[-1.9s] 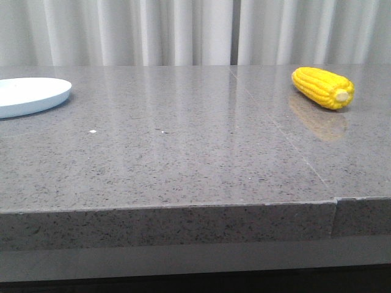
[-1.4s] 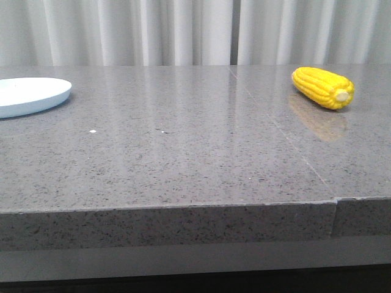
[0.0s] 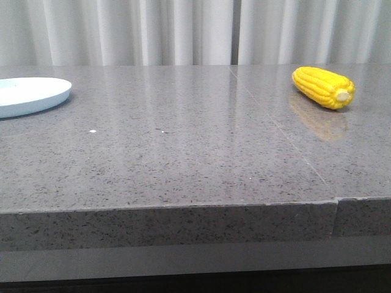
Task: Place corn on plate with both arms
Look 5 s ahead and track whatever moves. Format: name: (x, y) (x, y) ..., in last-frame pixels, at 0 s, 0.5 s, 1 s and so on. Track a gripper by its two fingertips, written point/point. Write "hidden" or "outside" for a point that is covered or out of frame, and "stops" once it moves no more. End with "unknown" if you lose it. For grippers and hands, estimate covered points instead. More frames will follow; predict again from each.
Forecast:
light blue plate: (11, 98) (11, 98) (11, 98) (11, 98) (11, 98) (17, 91) (60, 77) (137, 83) (177, 105) (181, 111) (181, 111)
robot's left gripper: outside outside outside outside outside outside outside (97, 48)/(98, 48) (129, 82)/(130, 82) (112, 82)/(136, 78) outside

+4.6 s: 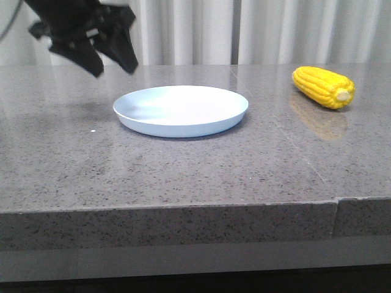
yellow corn cob: (323, 88) (323, 88) (323, 88) (323, 88) (323, 88) (323, 88) (323, 88) (325, 60) (282, 14) (206, 19) (198, 48)
robot's left gripper: (105, 64)/(130, 60) outside outside outside stops
robot's right gripper: outside outside outside outside outside (329, 34)/(370, 35) (300, 83)/(335, 83) (310, 82)/(334, 82) outside (164, 39)/(197, 47) (170, 88)/(199, 95)

